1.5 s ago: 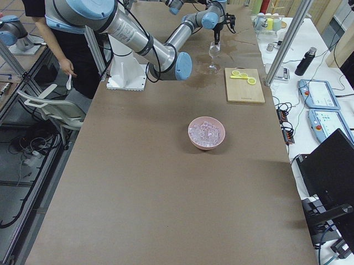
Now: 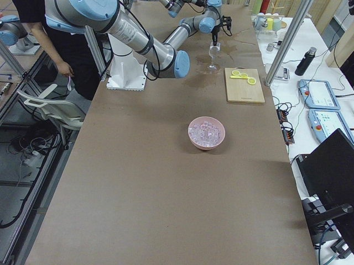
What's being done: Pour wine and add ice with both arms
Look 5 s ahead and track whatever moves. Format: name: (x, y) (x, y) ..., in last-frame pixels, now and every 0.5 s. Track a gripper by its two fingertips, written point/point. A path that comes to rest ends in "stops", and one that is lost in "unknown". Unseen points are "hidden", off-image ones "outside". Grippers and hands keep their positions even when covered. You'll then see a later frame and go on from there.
robot's left gripper: (215, 8)/(215, 9) (215, 9)/(215, 10) (212, 17)/(212, 18) (211, 20)/(211, 21) (211, 22)/(211, 23) (211, 22)/(211, 24) (210, 23)/(210, 24) (210, 24)/(210, 25) (210, 25)/(210, 26) (209, 24)/(209, 27) (208, 23)/(207, 27)
robot's right gripper: (214, 43)/(215, 46) (217, 39)/(217, 46) (225, 37)/(225, 47) (239, 53)/(241, 64) (244, 69)/(247, 81) (247, 91)/(250, 104) (249, 109)/(253, 123) (243, 124)/(245, 140) (234, 140)/(236, 157) (226, 153)/(228, 171) (223, 157)/(225, 175)

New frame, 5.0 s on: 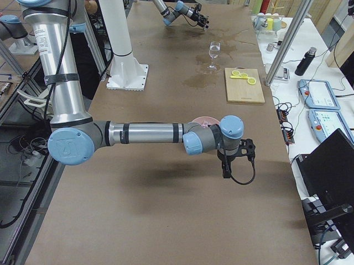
robot's left gripper: (208, 23)/(207, 27) (205, 21)/(204, 26) (205, 17)/(204, 22) (206, 15)/(206, 19) (209, 13)/(208, 17) (210, 10)/(210, 14) (212, 7)/(212, 11) outside/(216, 5) outside outside outside
robot's right gripper: (224, 157)/(225, 175) (221, 161)/(223, 179) (220, 163)/(221, 181) (220, 163)/(221, 182) (221, 163)/(222, 182) (221, 162)/(223, 181) (222, 162)/(223, 180) (222, 161)/(223, 179) (222, 160)/(224, 179) (222, 159)/(223, 178) (222, 157)/(223, 175)

